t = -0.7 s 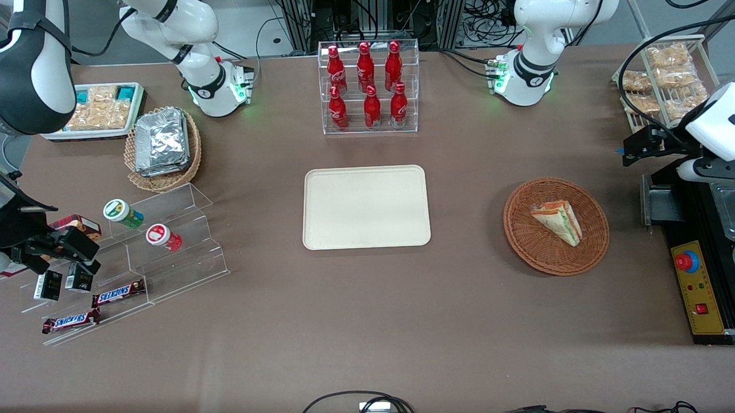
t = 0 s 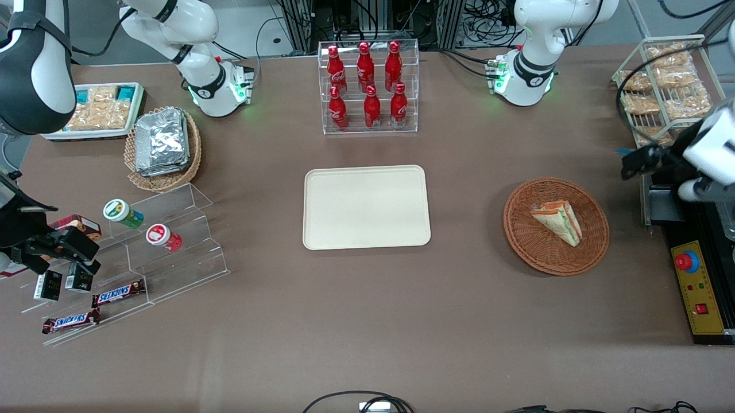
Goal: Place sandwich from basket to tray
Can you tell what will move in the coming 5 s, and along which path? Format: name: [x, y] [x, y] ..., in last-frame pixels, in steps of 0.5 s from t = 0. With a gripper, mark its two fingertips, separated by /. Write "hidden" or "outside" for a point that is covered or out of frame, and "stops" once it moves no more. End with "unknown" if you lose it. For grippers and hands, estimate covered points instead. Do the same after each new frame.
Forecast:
wrapped triangular sandwich: [558, 221] [558, 221] [558, 221] [558, 221] [558, 221] [558, 221] [562, 222] [567, 222] [542, 222] [482, 217] [434, 209]
gripper: [625, 176]/[674, 176] [595, 209]/[633, 200] [577, 222]/[607, 206] [566, 223]/[592, 205] [556, 225]/[579, 207] [549, 227]/[571, 209] [554, 223]/[563, 216] [570, 218]/[575, 215] [537, 217]/[544, 214] [477, 209]/[485, 209] [426, 194]/[433, 196]

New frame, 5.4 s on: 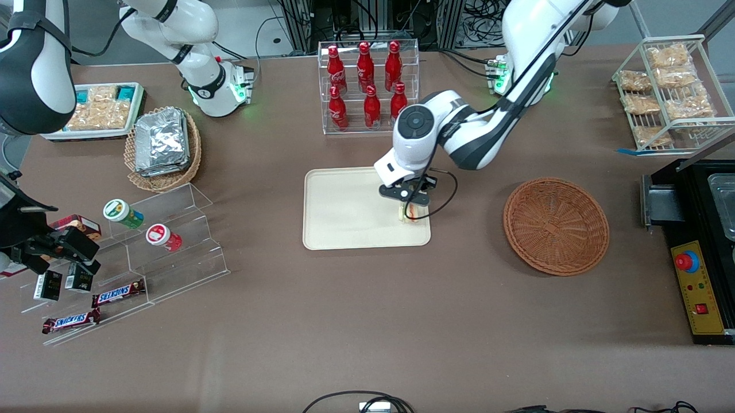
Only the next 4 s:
gripper: [407, 190]/[413, 191] [401, 194]/[407, 195] [393, 193]/[412, 196] [390, 204]/[421, 205] [425, 230]/[460, 223] [481, 243]/[517, 228] [529, 232]/[569, 221] [602, 188]/[647, 184] [617, 159]/[666, 162]

